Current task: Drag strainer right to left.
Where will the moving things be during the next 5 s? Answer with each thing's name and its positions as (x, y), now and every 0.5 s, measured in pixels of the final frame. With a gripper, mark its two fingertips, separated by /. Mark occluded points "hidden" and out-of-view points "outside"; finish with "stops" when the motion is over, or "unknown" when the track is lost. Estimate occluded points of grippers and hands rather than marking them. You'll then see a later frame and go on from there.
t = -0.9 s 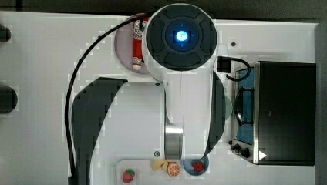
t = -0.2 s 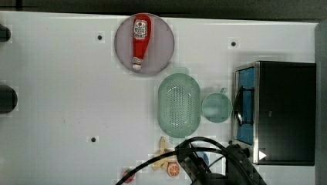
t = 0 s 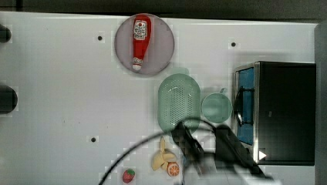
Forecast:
green oval strainer: (179, 105) (179, 105) (179, 105) (179, 105) (178, 106) (174, 106) (159, 110) (144, 113) (129, 116) (113, 116) (97, 115)
gripper: (208, 166)/(184, 134) (183, 141)/(171, 118) (178, 123)/(173, 101) (172, 120)/(168, 99) (167, 125)/(165, 105) (161, 118)/(160, 97) (141, 123)/(140, 102) (121, 128)/(119, 108) (113, 125)/(111, 105) (100, 118)/(101, 98) (74, 121)/(75, 100)

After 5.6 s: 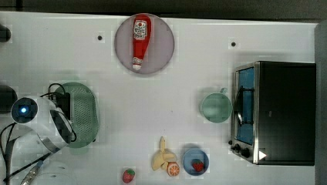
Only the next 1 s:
gripper: (62, 125)/(63, 104) (69, 131)/(71, 110) (71, 129)/(67, 102)

